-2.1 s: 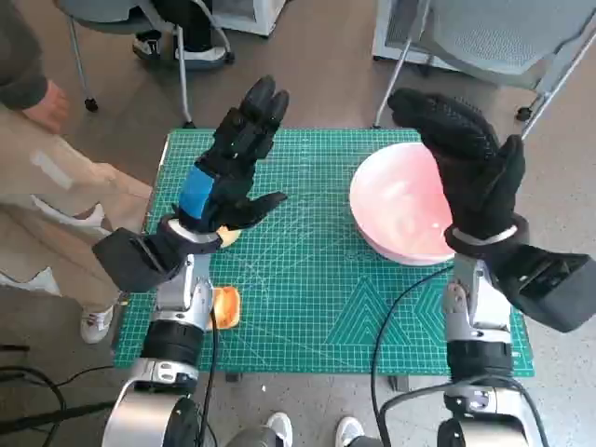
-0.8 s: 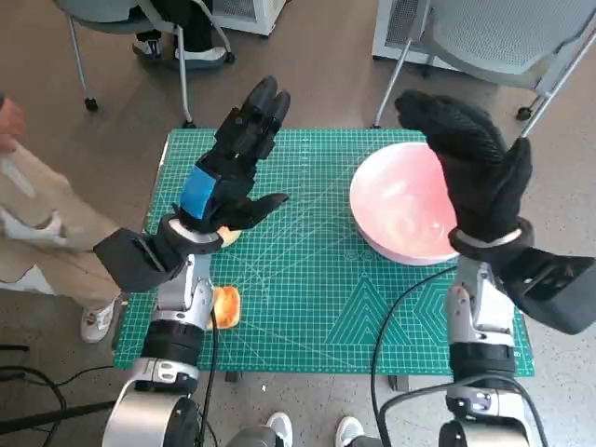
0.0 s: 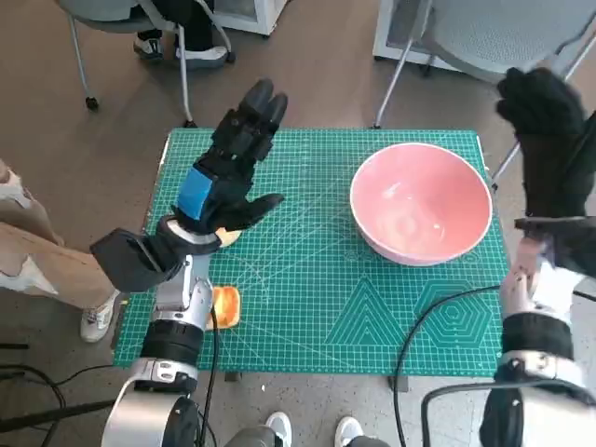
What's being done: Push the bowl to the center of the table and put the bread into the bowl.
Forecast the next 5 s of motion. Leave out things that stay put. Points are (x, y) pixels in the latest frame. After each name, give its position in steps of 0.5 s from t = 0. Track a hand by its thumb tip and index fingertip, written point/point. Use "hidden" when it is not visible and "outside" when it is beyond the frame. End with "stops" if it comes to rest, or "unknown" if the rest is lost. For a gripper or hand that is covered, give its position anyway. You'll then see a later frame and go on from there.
pink bowl: (421, 204) (421, 204) (421, 204) (421, 204) (421, 204) (421, 204) (416, 204) (395, 204) (377, 205) (365, 206) (355, 207)
left robot hand: (282, 197)/(283, 95) (278, 198)/(282, 97) (275, 196)/(280, 95) (274, 195)/(278, 92) (272, 195)/(275, 92) (271, 195)/(274, 93) stops
right robot hand: (594, 114)/(510, 75) (594, 121)/(523, 91) (594, 125)/(520, 115) (587, 142)/(514, 141) (584, 157)/(512, 157) (579, 161)/(508, 160) (554, 163)/(488, 163) (525, 164)/(462, 166) (501, 164)/(441, 168) (487, 163)/(427, 168) (473, 162)/(415, 168)

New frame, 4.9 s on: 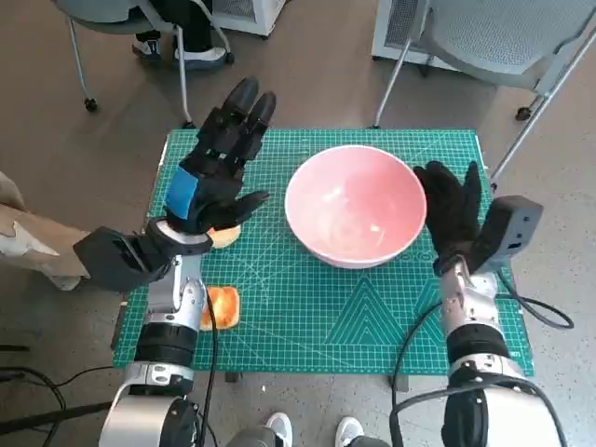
pink bowl: (356, 207) (350, 207) (343, 208) (337, 209) stops
left robot hand: (267, 194)/(271, 93) (266, 193)/(269, 93) (265, 192)/(268, 92) (264, 192)/(266, 92) (262, 195)/(264, 94) (260, 197)/(261, 96) (255, 205)/(257, 100) (230, 239)/(237, 121) (185, 296)/(196, 171) (186, 319)/(209, 208) (192, 328)/(220, 236)
right robot hand: (474, 162)/(416, 169) (467, 160)/(410, 167) (460, 157)/(403, 166) (453, 155)/(397, 165) (478, 155)/(404, 146) (502, 156)/(411, 126) (521, 157)/(415, 111) (517, 160)/(406, 112) (520, 158)/(405, 109) (505, 160)/(394, 117) (507, 161)/(396, 120)

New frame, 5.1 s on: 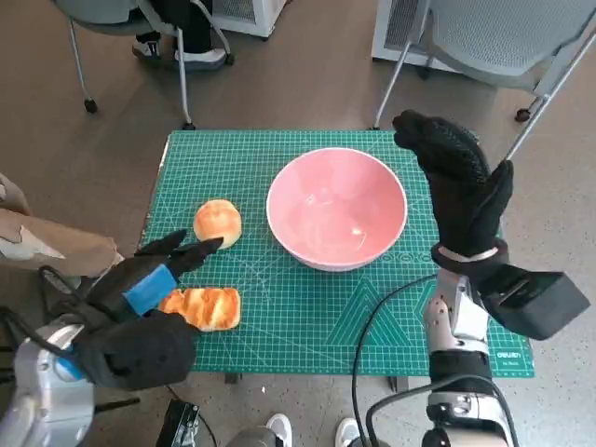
long ridged bread: (200, 307) (200, 307) (200, 307) (200, 307) (201, 303) (202, 287) (199, 276) (197, 281) (197, 287) (206, 242) (253, 175)
left robot hand: (193, 330)/(222, 241) (197, 333)/(228, 257) (200, 334)/(232, 266) (202, 332)/(233, 271) (204, 325)/(235, 265) (206, 310)/(235, 253) (205, 298)/(234, 252) (204, 301)/(236, 264) (203, 309)/(237, 269) (212, 269)/(246, 219) (258, 204)/(293, 149)
right robot hand: (508, 161)/(397, 120) (508, 166)/(399, 126) (508, 167)/(398, 127) (508, 164)/(397, 125) (509, 164)/(396, 126) stops

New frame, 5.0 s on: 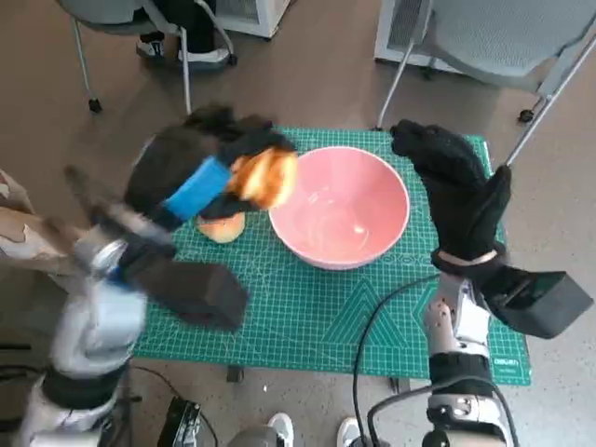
long ridged bread: (253, 175) (308, 162) (341, 170) (342, 219) (334, 218) (335, 219) stops
left robot hand: (258, 204)/(293, 149) (309, 190)/(349, 139) (337, 198)/(380, 152) (328, 210)/(379, 153) (319, 220)/(372, 133) (263, 216)/(297, 118) (208, 211)/(225, 111) (208, 219)/(231, 127) (207, 227)/(237, 142) (209, 234)/(240, 156) (222, 238)/(232, 165)
right robot hand: (505, 167)/(394, 129) (515, 169)/(400, 130) (523, 172)/(408, 131) (526, 174)/(411, 132) (523, 173)/(409, 133) (521, 175)/(407, 135) stops
human hand: outside outside outside outside (48, 147)/(74, 138) (108, 134)/(128, 132) (168, 122)/(180, 126) (168, 126)/(179, 127) (168, 130)/(178, 128) stops

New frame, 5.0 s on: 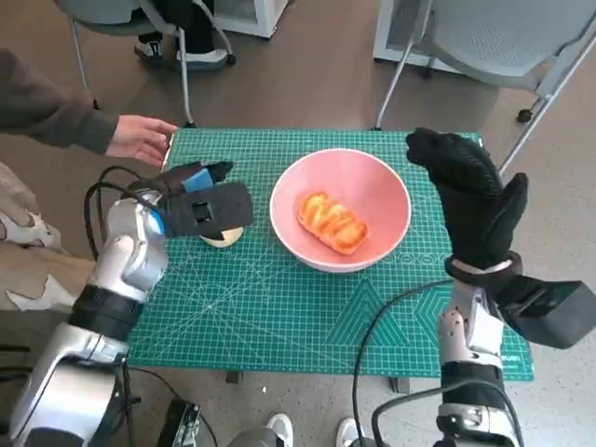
round bread bun: (221, 223) (221, 223) (221, 222) (220, 219) (221, 216) (222, 212) (233, 171) (278, 183) (323, 195) (348, 200) (355, 195)
left robot hand: (222, 238)/(232, 165) (222, 250)/(230, 186) (225, 251)/(234, 193) (227, 245)/(236, 194) (228, 241)/(239, 194) (229, 237)/(242, 195) (236, 200)/(257, 150) (275, 212)/(307, 160) (314, 224)/(357, 170) (339, 231)/(386, 174) (347, 229)/(390, 157)
right robot hand: (521, 174)/(409, 138) (521, 174)/(410, 138) (520, 176)/(408, 139) (526, 178)/(413, 140) (527, 179)/(414, 141) (527, 181)/(415, 142) (524, 177)/(413, 140) (524, 177)/(412, 141) (524, 177)/(412, 141) (528, 181)/(415, 144) (533, 183)/(419, 144)

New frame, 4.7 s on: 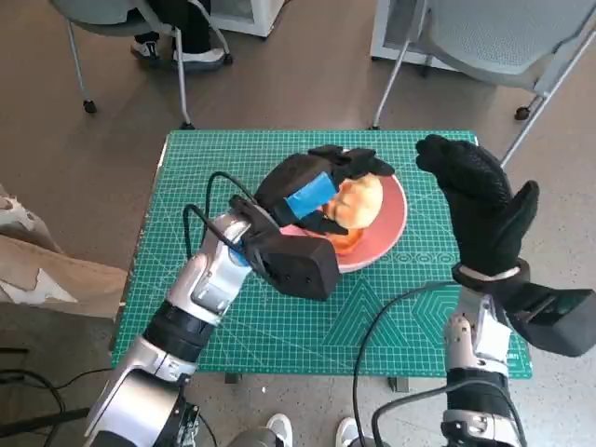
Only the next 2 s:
round bread bun: (355, 200) (355, 192) (351, 182) stops
left robot hand: (346, 232)/(393, 171) (347, 227)/(388, 148) (346, 215)/(373, 128) (297, 180)/(311, 88) (258, 152)/(262, 56)
right robot hand: (533, 183)/(419, 144) (533, 183)/(419, 144) (533, 179)/(419, 140) (543, 162)/(418, 119) (551, 148)/(417, 102)

